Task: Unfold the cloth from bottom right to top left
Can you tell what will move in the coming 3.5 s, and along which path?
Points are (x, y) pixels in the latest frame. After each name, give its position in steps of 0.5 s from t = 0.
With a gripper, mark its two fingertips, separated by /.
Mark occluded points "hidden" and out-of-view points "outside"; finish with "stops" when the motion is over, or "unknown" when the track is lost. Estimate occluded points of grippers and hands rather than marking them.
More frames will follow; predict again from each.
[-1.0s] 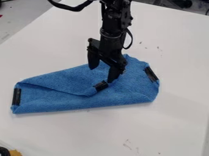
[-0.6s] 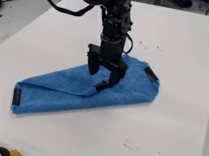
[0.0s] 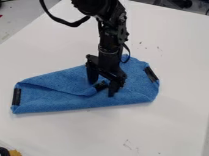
blue cloth with black tape: (91, 87) (91, 87) (90, 87) (90, 85) (87, 82) (83, 75) (82, 69) (80, 65)
black robot gripper: (93, 83)/(111, 97) (96, 89)/(103, 93) (95, 81)/(100, 83) (81, 63)/(85, 65) (73, 55)/(77, 58) (73, 47)/(76, 50) (70, 38)/(74, 43) (61, 21)/(69, 31)

